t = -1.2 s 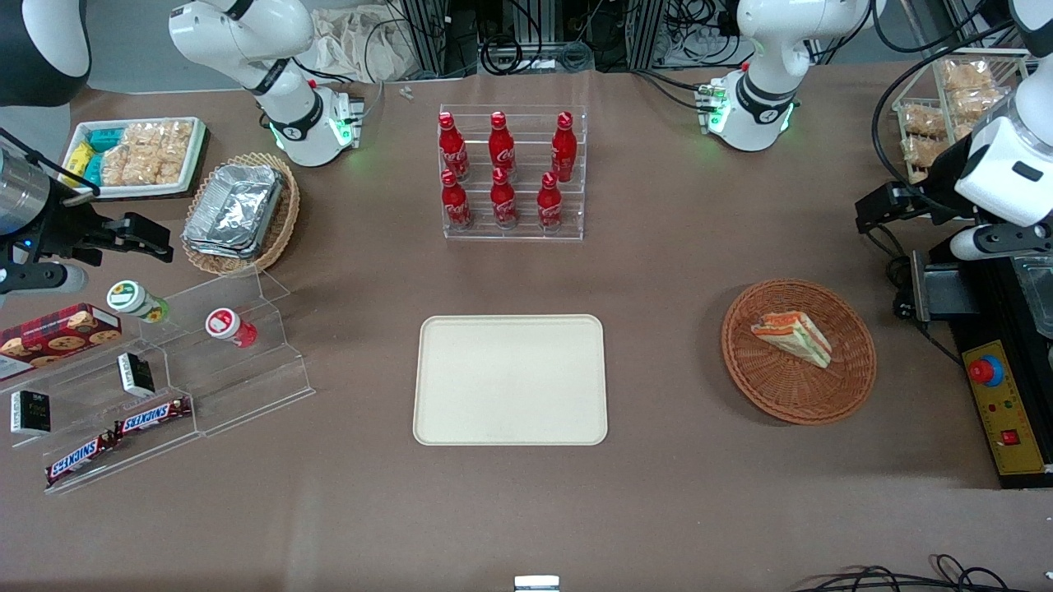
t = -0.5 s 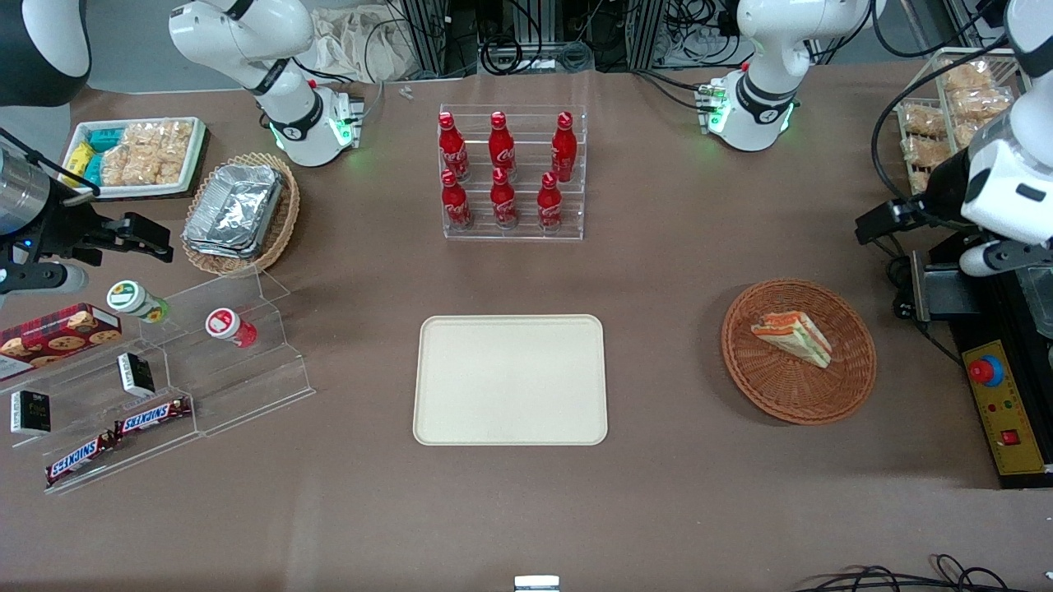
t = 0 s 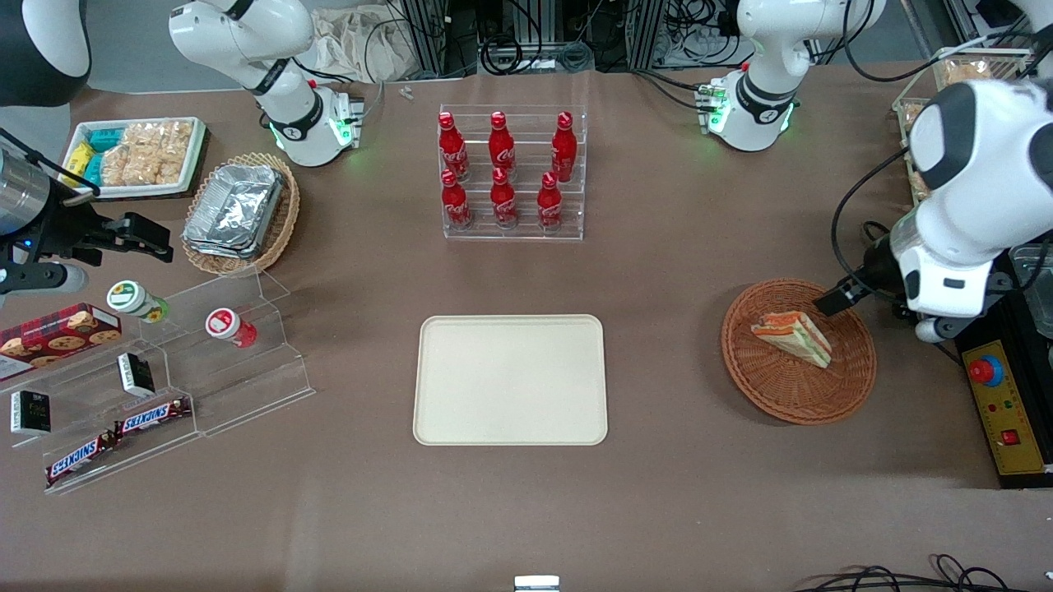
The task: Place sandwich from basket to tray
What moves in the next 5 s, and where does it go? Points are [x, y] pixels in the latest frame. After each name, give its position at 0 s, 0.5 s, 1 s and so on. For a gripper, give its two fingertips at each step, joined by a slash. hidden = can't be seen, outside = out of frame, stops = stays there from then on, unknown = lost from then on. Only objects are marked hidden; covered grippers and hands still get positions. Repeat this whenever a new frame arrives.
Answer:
wrapped triangular sandwich: [793, 337] [793, 337] [793, 337] [795, 339] [794, 336] [786, 324] [689, 325] [632, 343] [589, 362] stops
gripper: [827, 312]/[867, 281] [805, 347]/[832, 310] [795, 362]/[817, 325] [791, 356]/[806, 328] [814, 349]/[823, 335] [797, 328]/[806, 322] [684, 319]/[695, 317] [601, 335]/[610, 335] [584, 352]/[593, 353] [579, 360]/[596, 363] [571, 376]/[616, 377]

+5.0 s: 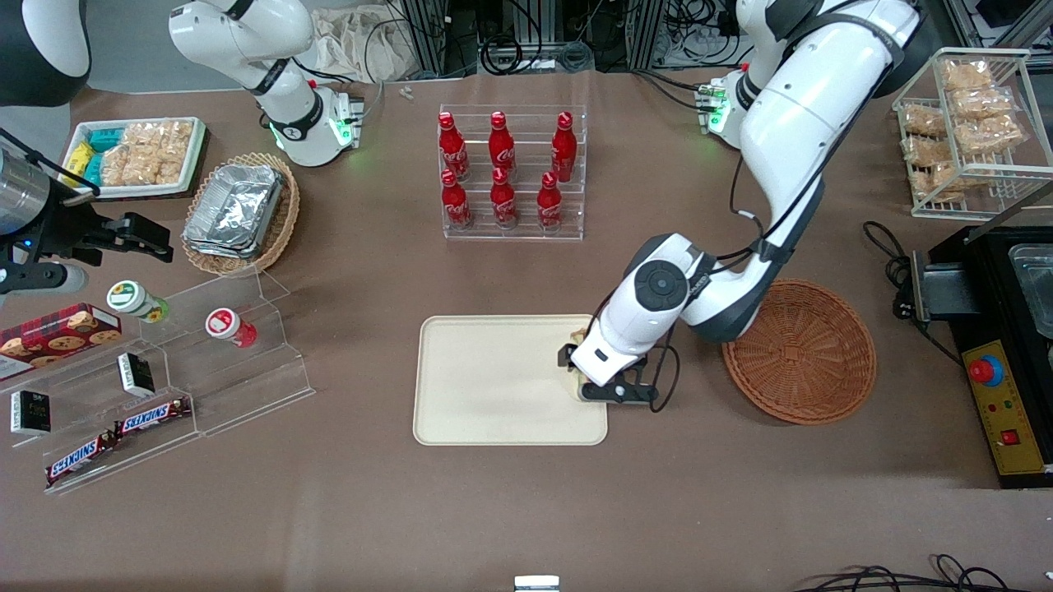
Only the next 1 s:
gripper: [570, 374]/[614, 376] [651, 390]/[702, 382] [712, 350]/[767, 339]

